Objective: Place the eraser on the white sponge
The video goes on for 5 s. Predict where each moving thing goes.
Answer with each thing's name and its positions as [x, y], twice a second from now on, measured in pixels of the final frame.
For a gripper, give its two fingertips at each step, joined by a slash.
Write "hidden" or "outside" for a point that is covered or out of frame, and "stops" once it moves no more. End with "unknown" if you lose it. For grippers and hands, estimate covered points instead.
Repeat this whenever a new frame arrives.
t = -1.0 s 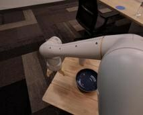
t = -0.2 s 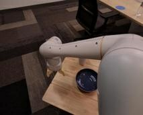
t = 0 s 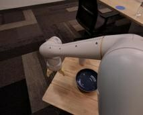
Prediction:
robot's right gripper: [50, 76]/[64, 74] [50, 76]/[64, 74] [50, 76]/[64, 74] [50, 76]/[64, 74] [58, 73]/[71, 72] [73, 70]/[86, 72] [73, 70]/[86, 72] [87, 66]/[101, 70] [97, 64]/[110, 69] [100, 65]/[113, 71] [100, 68]/[112, 73]

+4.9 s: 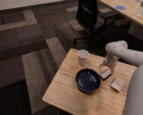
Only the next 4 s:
black eraser with white label: [107, 74] [107, 74] [106, 74] [103, 72] [109, 75] [117, 80] [118, 83] [118, 84] [118, 85]
robot's right gripper: [100, 68]/[112, 73] [99, 69]/[111, 75] [99, 72]/[110, 77] [101, 71]/[102, 71] [110, 69]/[111, 70] [118, 79]/[119, 79] [119, 81]/[120, 81] [117, 81]/[121, 83] [111, 78]/[128, 85]

